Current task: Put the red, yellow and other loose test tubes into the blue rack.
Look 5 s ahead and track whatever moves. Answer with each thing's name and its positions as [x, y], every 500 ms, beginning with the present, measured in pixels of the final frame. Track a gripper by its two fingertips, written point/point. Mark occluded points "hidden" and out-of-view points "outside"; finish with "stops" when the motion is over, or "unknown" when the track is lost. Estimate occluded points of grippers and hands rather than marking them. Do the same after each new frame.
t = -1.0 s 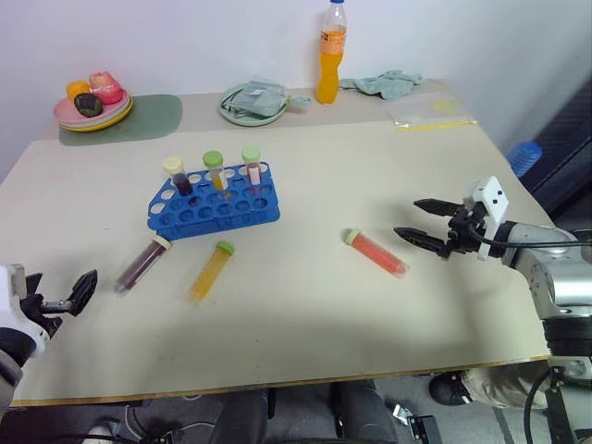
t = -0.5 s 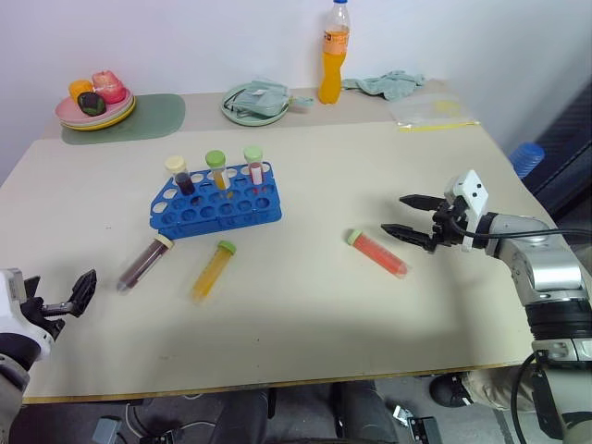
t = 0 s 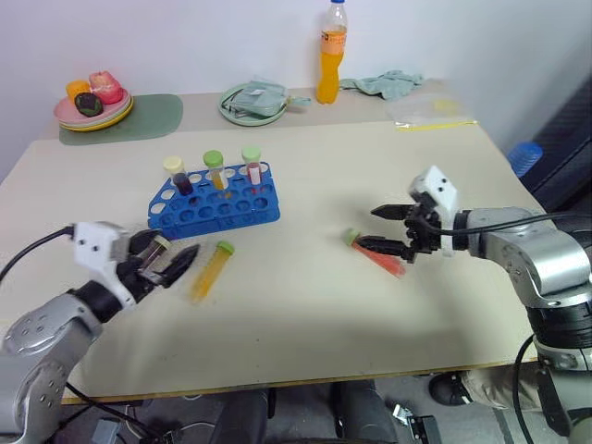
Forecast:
red test tube with green cap: [376, 253] [376, 253] [373, 253] [271, 162] [248, 172] [246, 179] [242, 179] [246, 186] [252, 194] [252, 194] [258, 192]
left gripper: [161, 230]/[199, 245] [265, 274]/[290, 315] [267, 279]/[293, 320] [183, 241]/[220, 257] [149, 228]/[193, 237] [169, 220]/[211, 231] [171, 223]/[213, 233] [167, 231]/[208, 241] [163, 240]/[202, 249] [179, 246]/[216, 264] [212, 252]/[227, 262]
right gripper: [354, 241]/[370, 212] [353, 247]/[375, 227] [360, 251]/[371, 238] [262, 163]/[277, 149] [237, 167]/[253, 158] [235, 173]/[251, 165] [233, 174]/[248, 165] [232, 174]/[255, 156] [231, 173]/[265, 145] [283, 265]/[289, 217] [289, 290]/[290, 241]

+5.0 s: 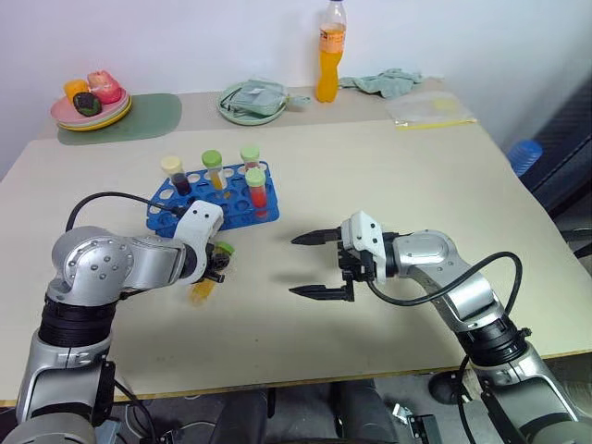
yellow test tube with green cap: [211, 274] [211, 222] [211, 170] [216, 182] [220, 184] [226, 199] [219, 200] [219, 200] [217, 201] [216, 201] [221, 200]
dark purple test tube with cream cap: hidden hidden [147, 262] [150, 260] [150, 260] [147, 262] [142, 265] [141, 265] [141, 272] [147, 269] [162, 237]
left gripper: [212, 252]/[227, 262] [206, 203]/[223, 208] [201, 154]/[220, 154] [206, 167]/[225, 166] [211, 169]/[229, 166] [196, 166]/[243, 167] [72, 176]/[132, 176] [113, 232]/[155, 253] [140, 254]/[160, 271] [149, 253]/[163, 265] [159, 222]/[176, 226]
right gripper: [289, 290]/[290, 241] [289, 279]/[297, 236] [289, 268]/[304, 230] [290, 265]/[308, 229] [290, 265]/[308, 229] [290, 264]/[308, 228] [292, 261]/[311, 225] [285, 261]/[302, 225] stops

